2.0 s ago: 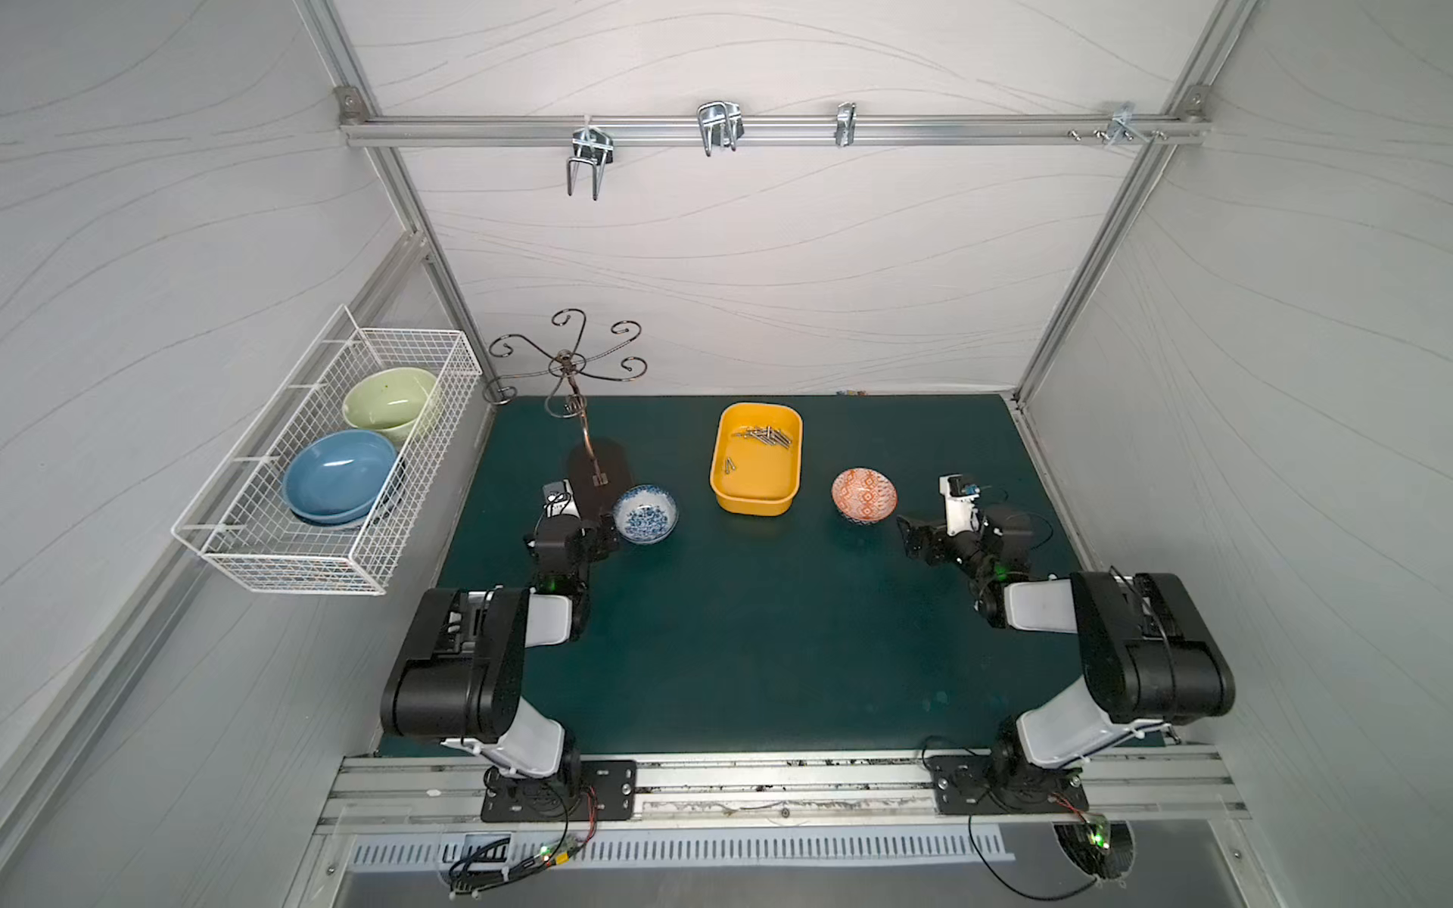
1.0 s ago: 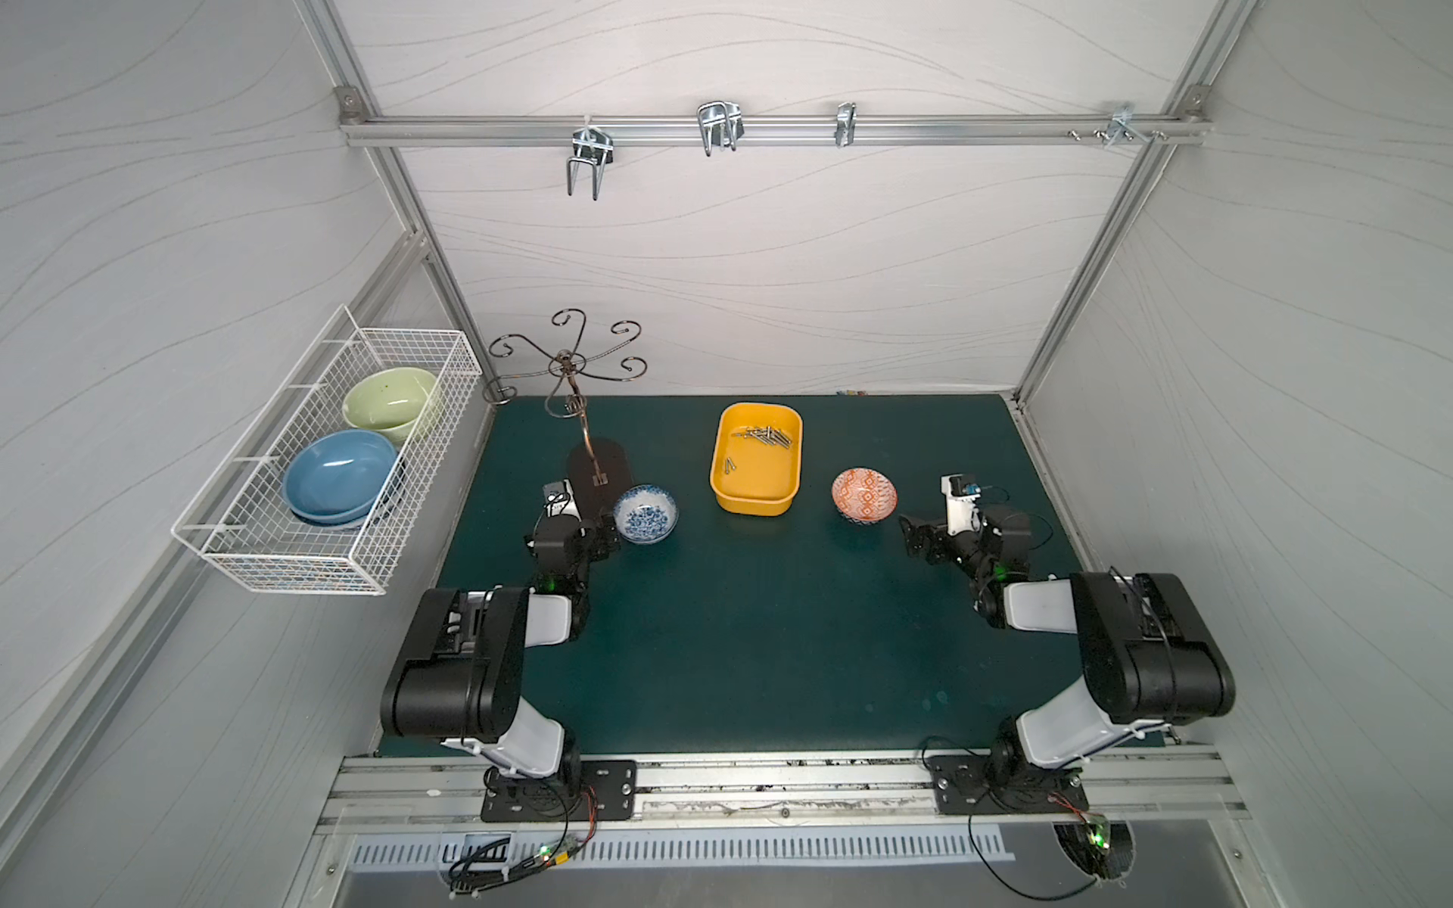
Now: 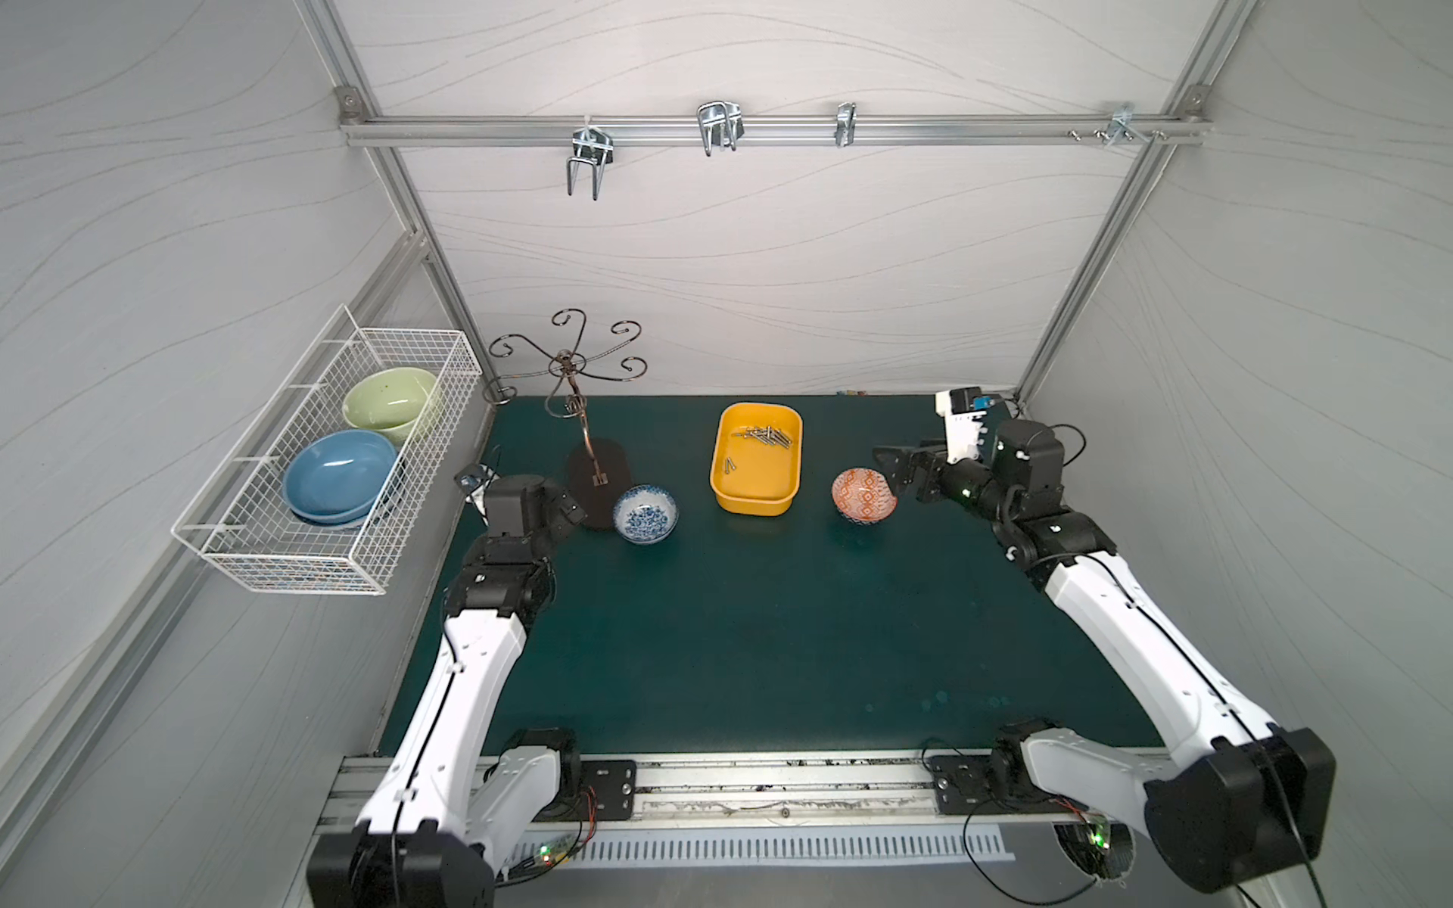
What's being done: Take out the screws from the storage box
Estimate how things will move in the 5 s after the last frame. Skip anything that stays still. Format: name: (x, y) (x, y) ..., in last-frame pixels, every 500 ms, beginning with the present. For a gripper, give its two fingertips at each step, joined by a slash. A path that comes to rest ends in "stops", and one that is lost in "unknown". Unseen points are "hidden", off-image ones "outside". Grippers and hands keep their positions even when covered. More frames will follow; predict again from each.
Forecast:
yellow storage box: (756, 459) (756, 459) (756, 459) (756, 459) (756, 459) (756, 459) (756, 467) (755, 488) (763, 535) (771, 576) (774, 596)
robot's left gripper: (503, 532)/(555, 494) (523, 574)/(559, 523) (533, 574)/(563, 522) stops
robot's right gripper: (873, 454)/(917, 444) (783, 485)/(812, 436) (764, 511)/(774, 465) (755, 513)/(760, 475) (751, 508)/(754, 485) (753, 509)/(754, 503) (751, 518)/(751, 516) (757, 527)/(757, 524) (764, 579)/(764, 576) (777, 630)/(777, 627) (788, 669)/(787, 665)

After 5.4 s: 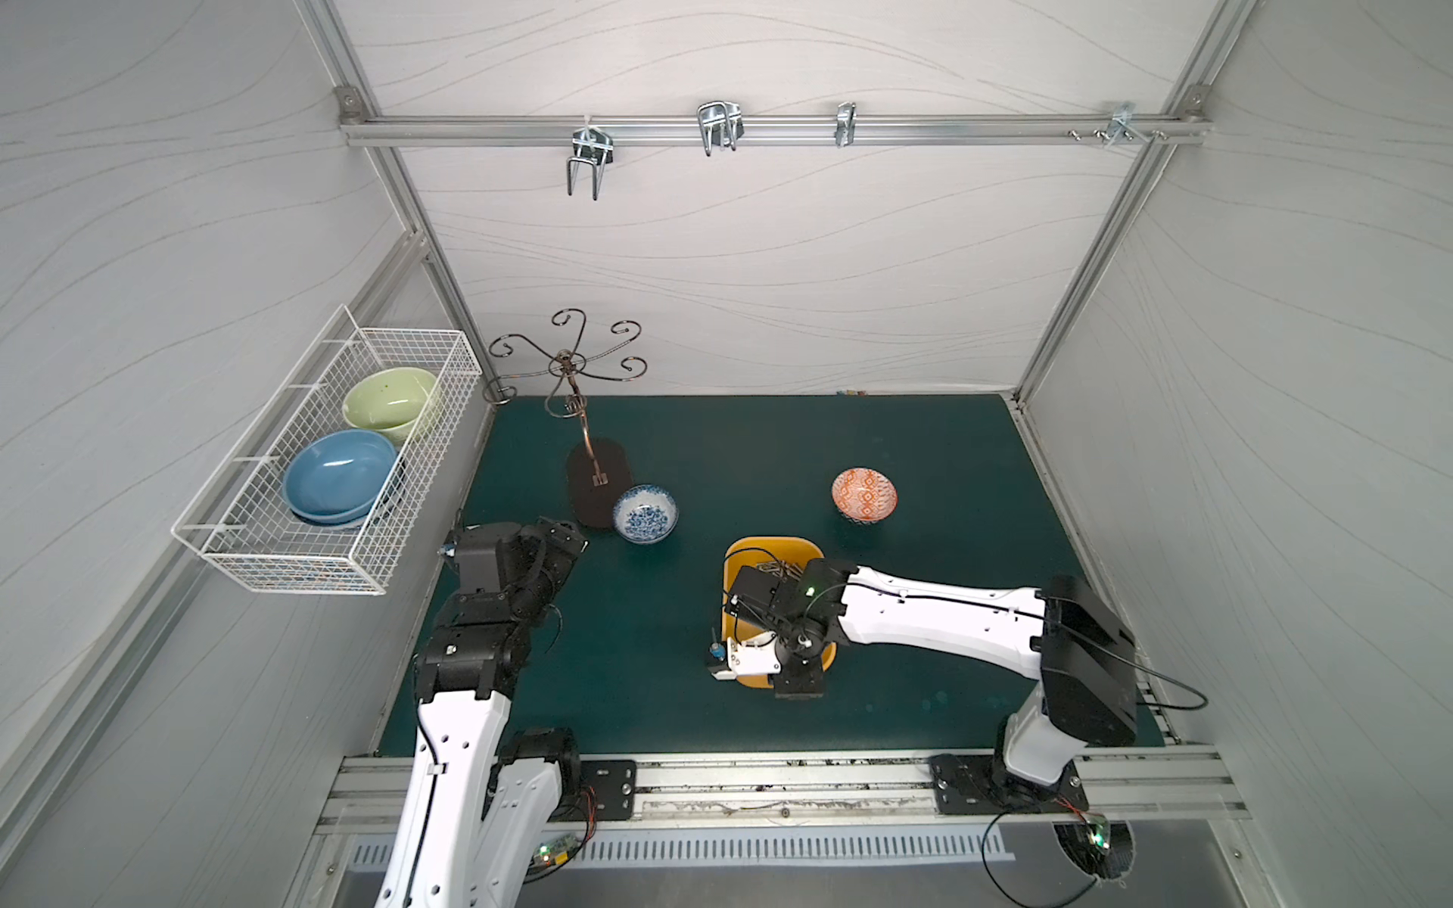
robot's left gripper: (540, 578)/(569, 526) (541, 578)/(570, 526) (562, 564)/(604, 525) (597, 599)/(641, 573) (601, 585)/(645, 559) stops
robot's right gripper: (783, 689)/(782, 683) (776, 700)/(773, 679) (739, 586)/(765, 554) (765, 579)/(789, 556) (759, 594)/(770, 579) (751, 590)/(760, 579) (755, 591)/(764, 580) (762, 592)/(773, 579) (767, 596)/(778, 584) (765, 585)/(770, 581) (758, 587)/(763, 582)

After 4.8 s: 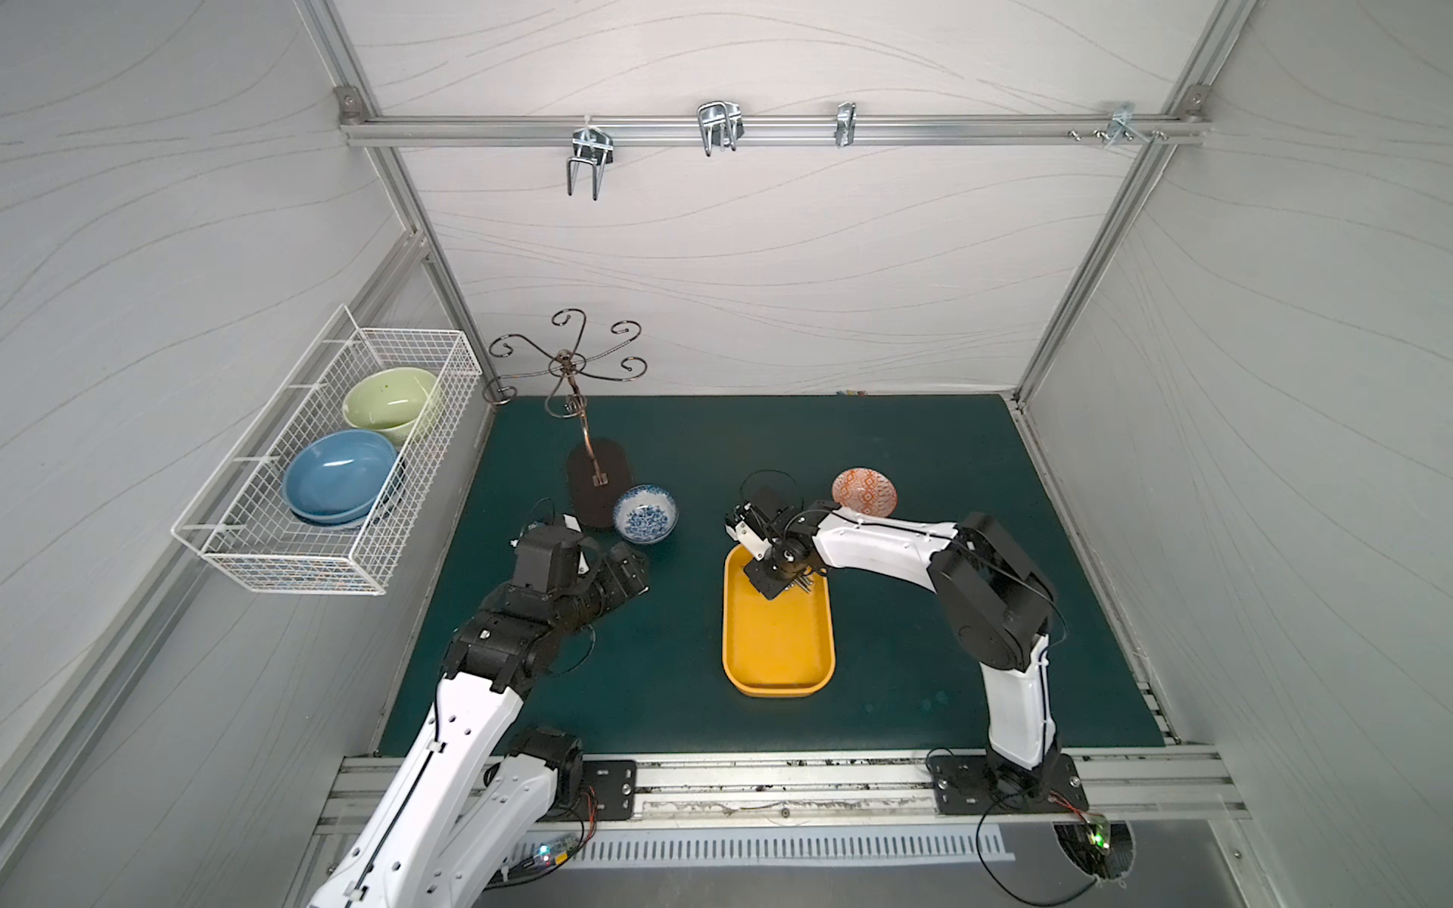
robot's left gripper: (604, 586)/(647, 559) (606, 586)/(648, 560) (606, 586)/(649, 560) (633, 581)/(678, 566) (682, 589)/(729, 591) (722, 594)/(766, 603) (749, 586)/(786, 597) (763, 591)/(794, 605) (767, 582)/(797, 597) (777, 588)/(791, 595) (784, 594)/(784, 594)
robot's right gripper: (762, 582)/(764, 580) (754, 590)/(758, 586) (754, 587)/(754, 586) (764, 581)/(765, 581) (828, 547)/(828, 546) (875, 567)/(875, 567) (897, 573)/(897, 573) (900, 571)/(900, 571) (887, 572)/(906, 576) (889, 573)/(910, 578) (877, 571)/(903, 576)

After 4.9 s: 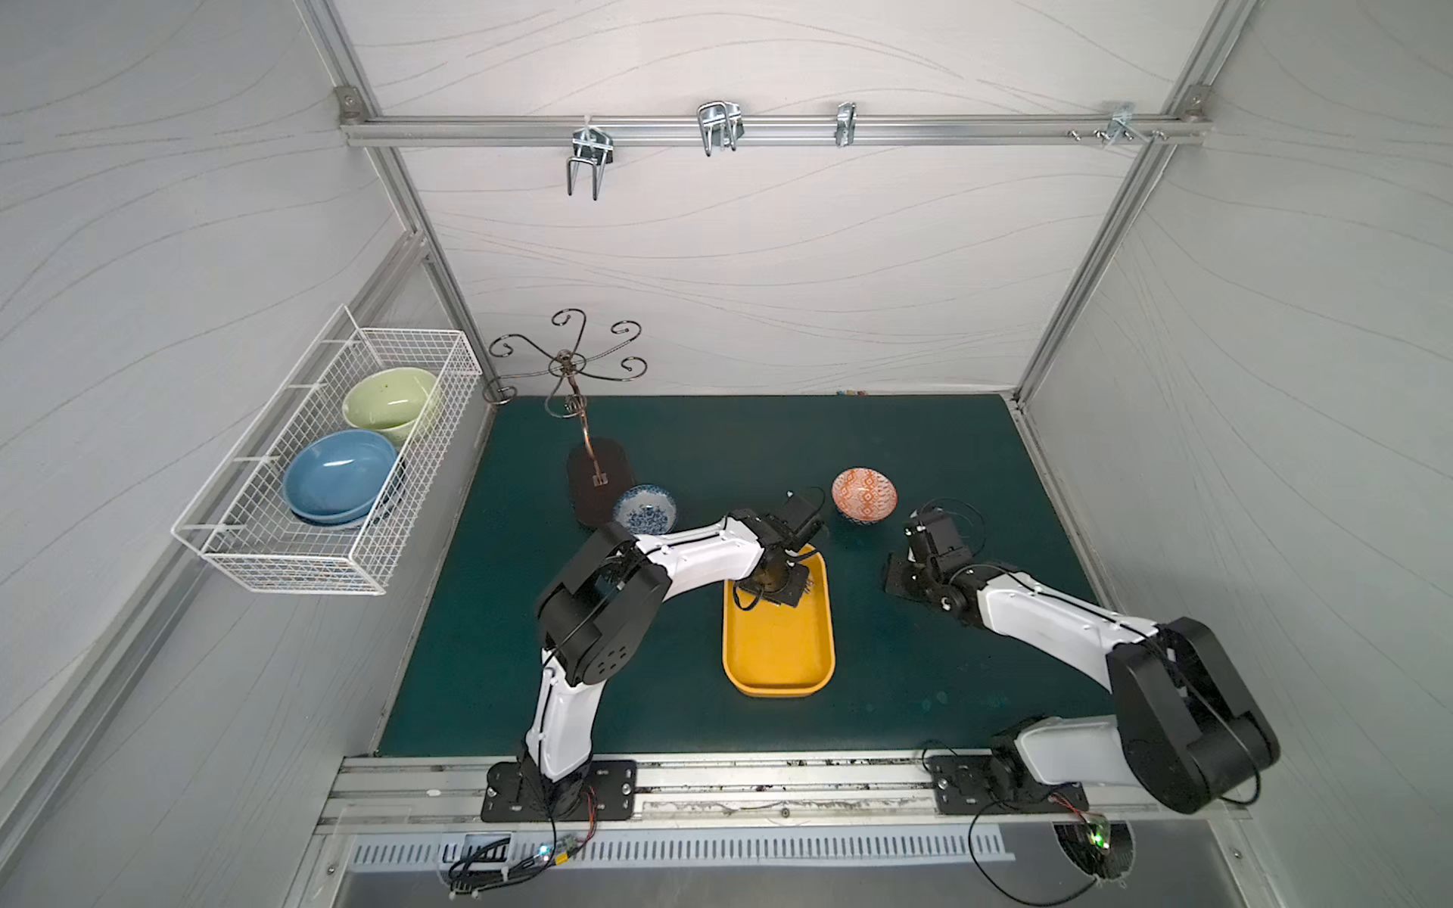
robot's left gripper: (784, 594)/(784, 594) (782, 598)/(782, 598) (778, 587)/(778, 587) (725, 580)/(725, 580) (648, 595)/(648, 595) (619, 615)/(619, 615) (610, 622)/(610, 622) (609, 623)/(612, 621) (607, 623)/(617, 616) (593, 614)/(619, 595) (582, 616)/(616, 590)
robot's right gripper: (884, 571)/(906, 577) (865, 572)/(895, 574) (852, 573)/(881, 569) (818, 578)/(842, 566) (794, 591)/(817, 574) (779, 595)/(802, 576) (771, 589)/(791, 574) (760, 590)/(778, 576) (759, 586)/(771, 576) stops

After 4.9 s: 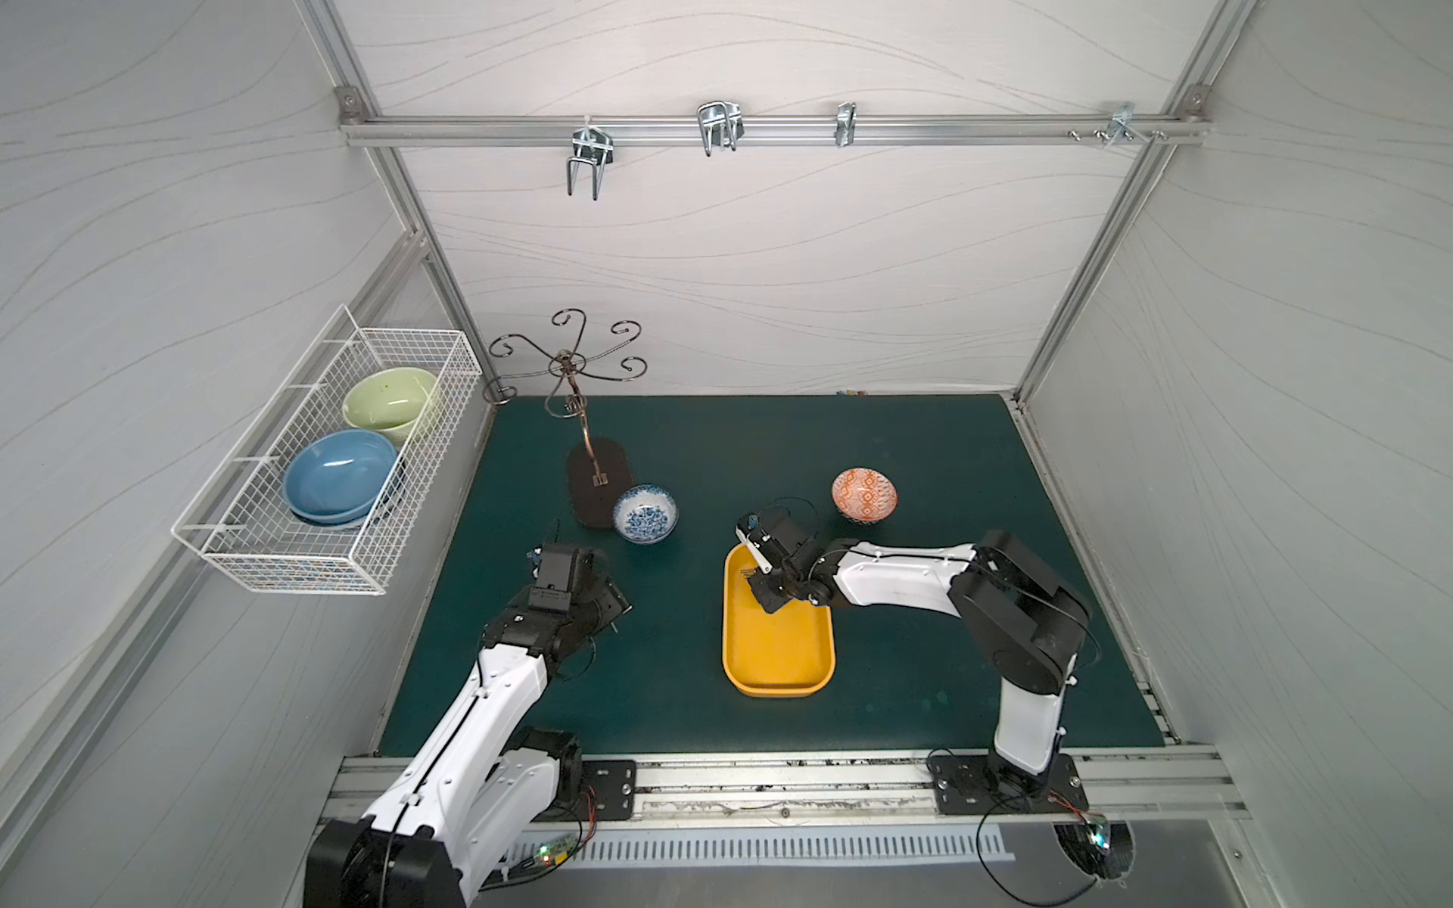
robot's left gripper: (585, 616)/(617, 591) (563, 631)/(595, 601) (576, 626)/(610, 598) (608, 608)/(645, 588) (653, 595)/(692, 587) (701, 587)/(741, 589) (730, 591)/(769, 596) (743, 596)/(779, 602) (754, 592)/(788, 598) (762, 586)/(788, 590) (776, 575)/(798, 579)
robot's right gripper: (763, 581)/(764, 580) (762, 582)/(763, 581) (765, 573)/(765, 572) (790, 569)/(791, 568) (849, 561)/(850, 561) (891, 562)/(892, 562) (894, 577)/(895, 577) (884, 572)/(885, 573) (889, 572)/(890, 573) (884, 566)/(900, 568) (887, 567)/(904, 569)

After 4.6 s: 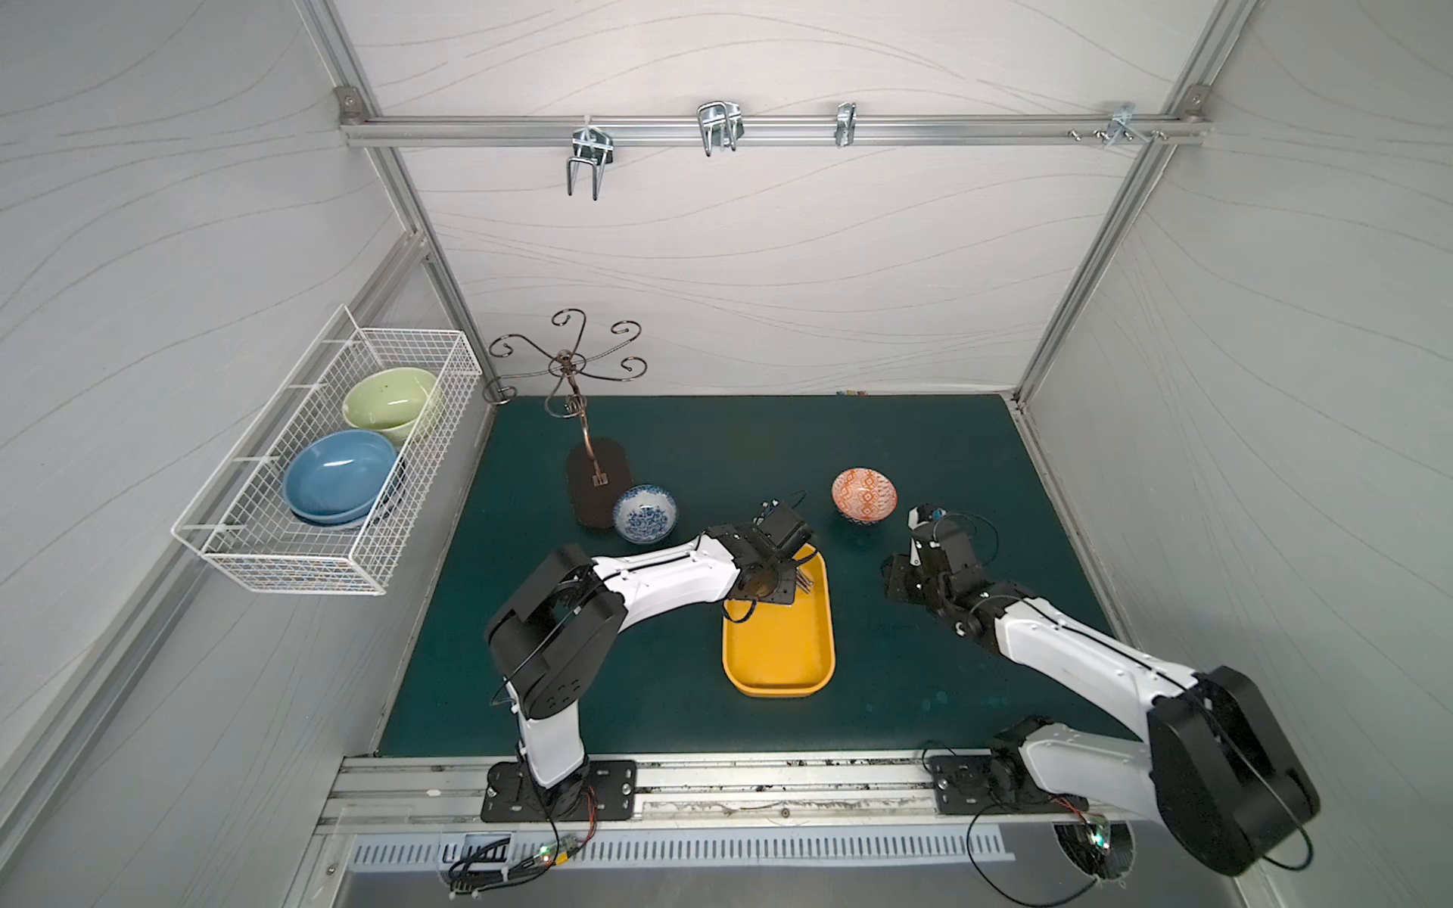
robot's left gripper: (762, 582)/(788, 585) (775, 576)/(797, 579) (777, 572)/(794, 574) (790, 570)/(793, 570) (793, 569)/(794, 569) (786, 561)/(788, 561) (760, 563)/(761, 563) (681, 574)/(682, 573) (631, 590)/(632, 590) (601, 614)/(602, 613) (588, 626)/(589, 626)
robot's right gripper: (884, 566)/(901, 569) (887, 567)/(904, 569) (884, 568)/(902, 570) (882, 569)/(900, 571) (880, 571)/(899, 573) (878, 564)/(898, 566) (847, 571)/(871, 567) (801, 577)/(823, 564) (766, 591)/(782, 575) (746, 596)/(756, 581) (749, 590)/(757, 575)

